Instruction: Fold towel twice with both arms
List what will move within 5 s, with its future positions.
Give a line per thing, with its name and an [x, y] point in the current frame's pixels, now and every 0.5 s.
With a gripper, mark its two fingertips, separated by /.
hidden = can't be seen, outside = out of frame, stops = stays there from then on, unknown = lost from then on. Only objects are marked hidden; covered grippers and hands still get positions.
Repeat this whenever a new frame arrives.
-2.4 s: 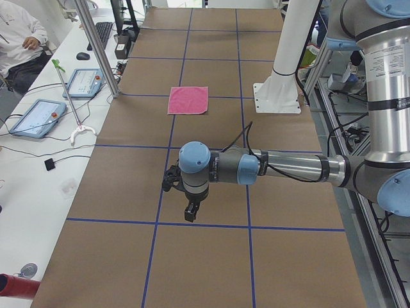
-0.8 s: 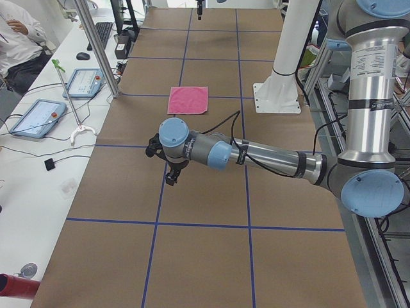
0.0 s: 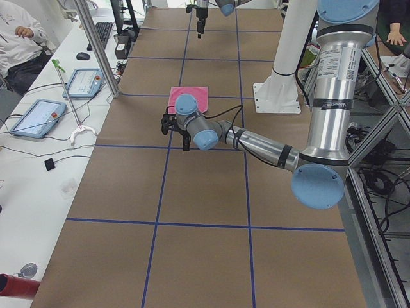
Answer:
robot's left gripper: [187, 148]/[188, 131] [192, 127]/[189, 112] [201, 116]/[196, 103] [204, 112]/[198, 100] [204, 112]/[201, 106] [205, 113]/[202, 108] [205, 112]/[204, 110] stops
robot's right gripper: [200, 40]/[202, 36] [201, 53]/[206, 49] [202, 61]/[208, 58] [203, 62]/[209, 59] [203, 63]/[209, 60] [203, 63]/[209, 60] [204, 64]/[209, 61] [205, 67]/[210, 63] [203, 77]/[210, 73] [203, 85]/[210, 82] [205, 87]/[210, 84]

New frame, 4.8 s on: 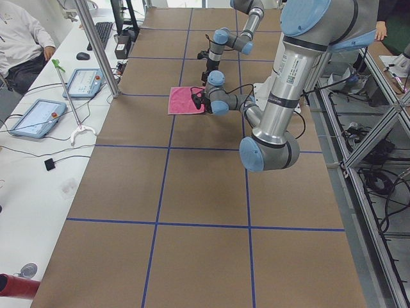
pink and gray towel: [188, 100] [188, 100] [188, 100] [188, 100] [188, 100] [188, 100] [188, 100] [191, 98] [193, 96] stops
robot's left gripper: [206, 111]/[206, 111] [206, 111]/[206, 111] [206, 111]/[206, 111] [206, 111]/[206, 111] [206, 111]/[206, 111] [206, 111]/[206, 111] [206, 111]/[206, 111] [206, 111]/[206, 111] [209, 104]/[209, 104] [208, 98]/[208, 98] [205, 98]/[205, 98]
robot's right gripper: [204, 87]/[210, 84] [206, 87]/[209, 86] [206, 88]/[210, 85] [206, 88]/[209, 86] [205, 90]/[209, 88] [205, 90]/[208, 88] [207, 88]/[207, 88] [207, 87]/[207, 87] [210, 80]/[210, 80] [214, 75]/[214, 75] [210, 75]/[210, 75]

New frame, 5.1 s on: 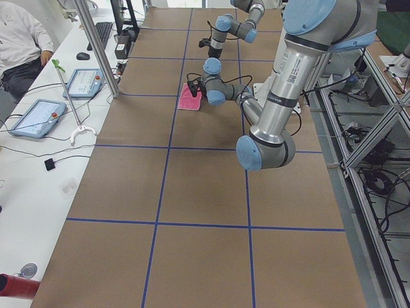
robot's left gripper: [203, 97]/[203, 97] [196, 95]/[196, 95] [191, 95]/[191, 95] [188, 98]/[188, 98] [187, 99]/[187, 99] [186, 100]/[186, 100] [185, 100]/[185, 100] [182, 101]/[182, 101] [177, 105]/[173, 96] [178, 104]/[173, 94] [185, 103]/[180, 90]
robot's right gripper: [209, 75]/[209, 75] [205, 74]/[205, 73] [201, 74]/[201, 74] [197, 75]/[197, 75] [194, 77]/[194, 77] [192, 77]/[192, 76] [191, 78]/[191, 78] [188, 78]/[190, 77] [183, 76]/[190, 72] [183, 76]/[190, 71] [186, 72]/[191, 65]

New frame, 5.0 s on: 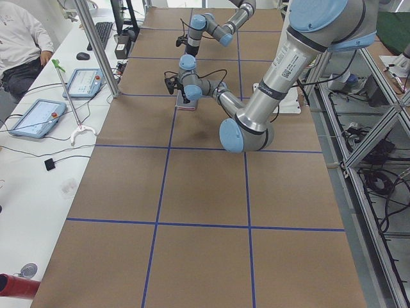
robot's left gripper: [185, 102]/[179, 90] [191, 107]/[186, 95] [194, 109]/[191, 99] [196, 109]/[193, 104] [196, 110]/[194, 106] stops
robot's right gripper: [186, 73]/[191, 66] [187, 62]/[188, 55] [186, 51]/[186, 45] stops

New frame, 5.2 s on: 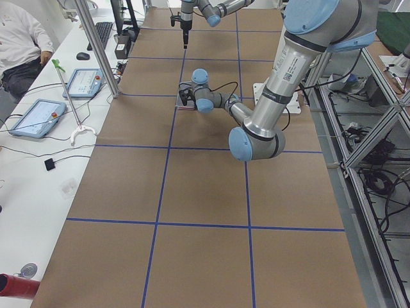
pink and gray towel: [188, 96] [188, 100] [189, 103] [190, 105] [191, 102] [191, 99] [192, 95] [190, 93] [187, 91] [185, 91] [184, 90]
robot's left gripper: [196, 107]/[196, 107] [197, 105]/[197, 105] [199, 110]/[199, 110] [198, 109]/[198, 109] [200, 102]/[200, 102] [200, 91]/[200, 90] [197, 84]/[197, 84] [194, 80]/[194, 80] [188, 79]/[188, 79] [184, 79]/[184, 79] [179, 77]/[179, 77]
robot's right gripper: [186, 50]/[186, 43] [187, 50]/[187, 43] [190, 43]/[189, 36] [192, 35]/[190, 28] stops

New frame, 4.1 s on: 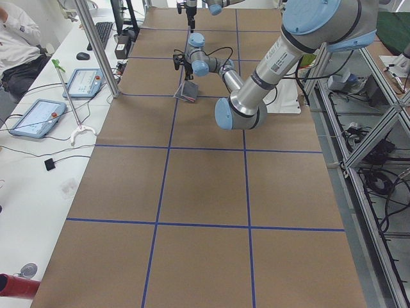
robot's left gripper: [187, 79]/[187, 79] [184, 79]/[184, 78] [177, 77]/[177, 77] [174, 79]/[174, 79] [181, 80]/[181, 80] [184, 79]/[184, 79] [183, 81]/[183, 80] [182, 79]/[180, 75] [185, 77]/[181, 66] [188, 80]/[188, 70] [187, 99]/[190, 89]
robot's right gripper: [193, 34]/[190, 27] [192, 34]/[190, 27] [192, 34]/[190, 27] [192, 34]/[190, 27] [192, 34]/[190, 27] [192, 34]/[190, 27] [192, 34]/[190, 27] [192, 34]/[190, 27] [192, 34]/[190, 27] [193, 27]/[191, 20] [199, 11]/[195, 5]

